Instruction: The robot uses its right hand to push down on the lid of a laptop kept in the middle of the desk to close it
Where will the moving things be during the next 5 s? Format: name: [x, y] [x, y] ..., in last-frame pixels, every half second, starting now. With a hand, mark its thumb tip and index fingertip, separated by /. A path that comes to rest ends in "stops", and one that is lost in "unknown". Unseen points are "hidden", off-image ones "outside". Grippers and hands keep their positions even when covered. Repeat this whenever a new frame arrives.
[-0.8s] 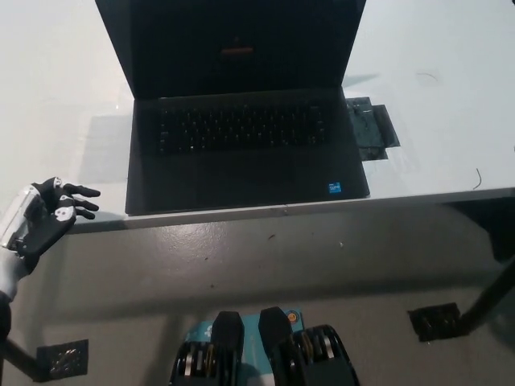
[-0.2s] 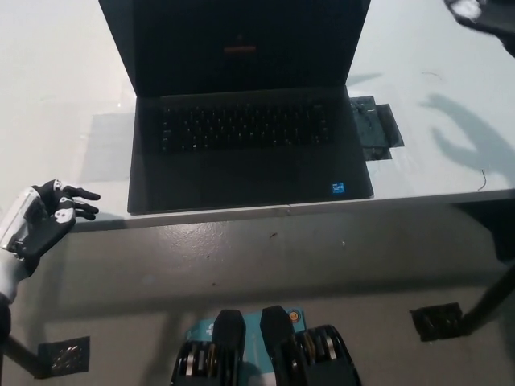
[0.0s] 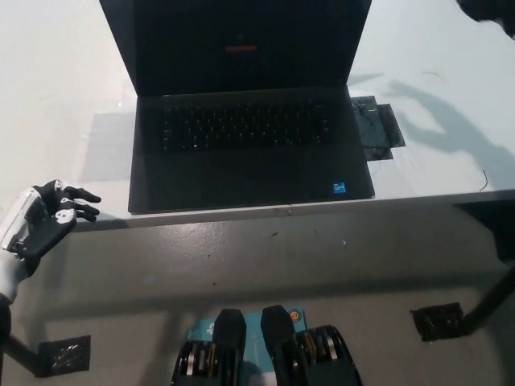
gray laptop: [239, 103] [239, 103] [239, 103] [239, 103] [241, 105] [242, 140] [244, 148] stops
left robot hand: [68, 201]/[101, 200] [68, 201]/[101, 200] [71, 199]/[105, 198] [73, 197]/[106, 198] [70, 187]/[104, 188] [67, 185]/[101, 186] [66, 184]/[99, 184] [65, 183]/[100, 184] [65, 183]/[99, 185] [63, 186]/[97, 187] [61, 188]/[96, 188]
right robot hand: outside outside outside outside [303, 6]/[298, 0] [321, 79]/[311, 27] [325, 161]/[320, 119] [326, 179]/[323, 142] [335, 179]/[326, 137] [456, 189]/[453, 132] [510, 204]/[499, 161]

